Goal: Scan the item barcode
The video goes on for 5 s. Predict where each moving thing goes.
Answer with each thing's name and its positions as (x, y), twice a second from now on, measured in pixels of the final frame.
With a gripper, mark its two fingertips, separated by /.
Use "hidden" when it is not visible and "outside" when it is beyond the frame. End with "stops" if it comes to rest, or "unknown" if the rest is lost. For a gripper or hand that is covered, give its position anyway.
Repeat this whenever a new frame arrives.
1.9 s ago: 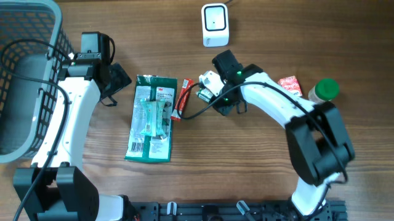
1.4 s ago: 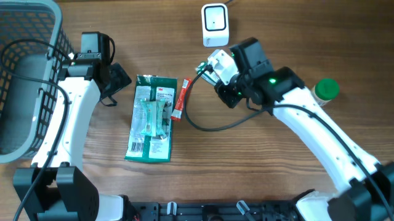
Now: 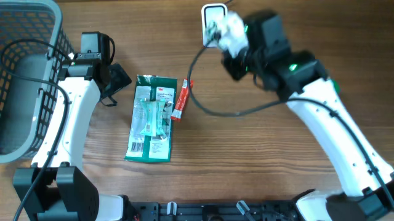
small green and white box: (214, 32) hidden hidden hidden hidden hidden (264, 80) (268, 92) stops
robot's right gripper: (226, 46)/(227, 44) (224, 10)/(225, 7) (226, 7)/(227, 6) (228, 14)/(229, 12) (231, 9)/(232, 8) (274, 44)/(277, 43) (260, 89)/(262, 89) (261, 83)/(284, 82) (186, 72)/(202, 73) (173, 108)/(182, 109) (192, 107)/(200, 109)

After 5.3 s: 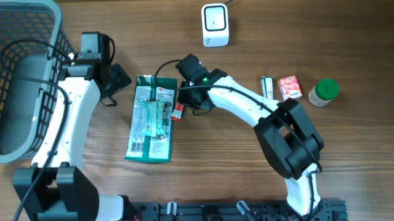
red stick sachet: (182, 99) (182, 99) (196, 98) (198, 96) stops
robot's right gripper: (185, 101)/(186, 101) (176, 107)/(181, 108) (203, 105)/(207, 105) (206, 110)/(213, 108) (208, 106)/(215, 103) (207, 104)/(212, 102) (206, 106)/(211, 104) (206, 107)/(211, 104) (206, 109)/(213, 106) stops

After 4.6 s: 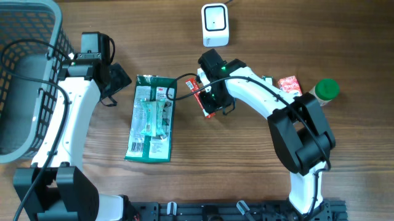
red stick sachet: (200, 98) (200, 98) (200, 97) (202, 97) hidden hidden (244, 4) (237, 8) (231, 13) (228, 17) (238, 31)
robot's right gripper: (206, 110)/(213, 107) (205, 110)/(212, 107) (206, 111)/(211, 109) (213, 98)/(213, 98) (223, 36)/(224, 36) (247, 3)/(247, 2) (252, 8)/(253, 7) (241, 14)/(242, 14) (240, 24)/(241, 24) (240, 26)/(240, 26) (271, 5)/(272, 5)

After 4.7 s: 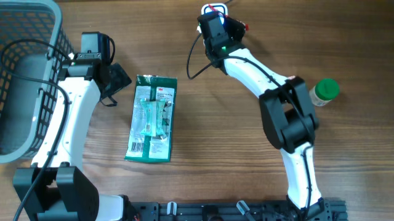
red stick sachet: (228, 17) (244, 41) (260, 64) (276, 87) (276, 87) hidden hidden hidden hidden (276, 87) (276, 87)
robot's left gripper: (92, 99)/(120, 82) (93, 99)/(120, 82) (93, 99)/(120, 82) (93, 99)/(120, 82) (94, 89)/(120, 71) (139, 107)/(141, 106) (151, 121)/(153, 120) (148, 127)/(154, 125) (135, 102)/(153, 95) (137, 116)/(148, 112) (142, 121)/(147, 118)
robot's right gripper: (241, 24)/(241, 23) (287, 37)/(288, 36) (280, 89)/(290, 89) (239, 76)/(252, 79) (183, 93)/(197, 93) (186, 90)/(201, 90) (192, 88)/(206, 88) (192, 88)/(207, 89) (189, 87)/(204, 88) (172, 98)/(185, 99) (167, 101)/(179, 102)

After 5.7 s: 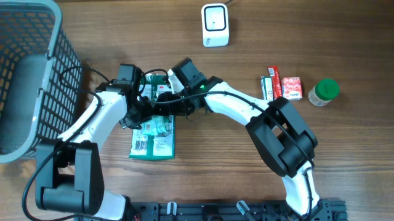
light teal packet: (155, 117) (155, 116) (154, 115) (154, 114) hidden hidden hidden (215, 9) (239, 30) (263, 51) (279, 91)
robot's left gripper: (142, 121)/(147, 119) (142, 121)/(147, 119) (142, 121)/(147, 119) (123, 99)/(126, 97) (104, 101)/(128, 84) (117, 102)/(142, 86) (133, 103)/(160, 93) (133, 107)/(160, 97) stops
robot's right gripper: (153, 113)/(166, 112) (155, 112)/(160, 113) (156, 113)/(157, 113) (155, 110)/(156, 110) (179, 52)/(180, 51) (200, 0)/outside outside (212, 11)/(213, 10) (214, 8)/(215, 7) (265, 21)/(266, 20) (277, 89)/(285, 88)

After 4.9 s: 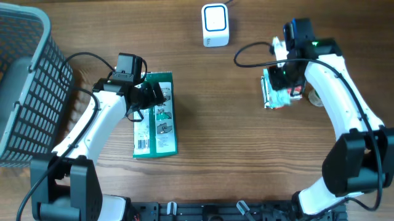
light teal packet: (278, 88) (286, 102) (288, 104) (288, 104) (288, 104) (288, 104) (288, 104) (288, 104) hidden (288, 104) (288, 104)
large green 3M package: (155, 115) (155, 115) (162, 117) (170, 119) (177, 121) (173, 121) (170, 121) (172, 109) (183, 78) (198, 18) hidden
robot's left gripper: (133, 107)/(160, 97) (129, 101)/(151, 93) (132, 109)/(152, 102) (159, 111)/(178, 105) (153, 117)/(169, 112) (154, 124)/(165, 120) (153, 124)/(164, 120) (150, 121)/(164, 117) (119, 102)/(138, 93) (115, 102)/(141, 89) (115, 102)/(141, 89)
robot's right gripper: (276, 86)/(281, 85) (261, 79)/(283, 81) (230, 82)/(250, 83) (223, 87)/(245, 88) (213, 88)/(234, 92) (198, 97)/(218, 102) (164, 111)/(175, 113) (174, 113)/(176, 113) (184, 83)/(184, 82) (202, 23)/(202, 23) outside

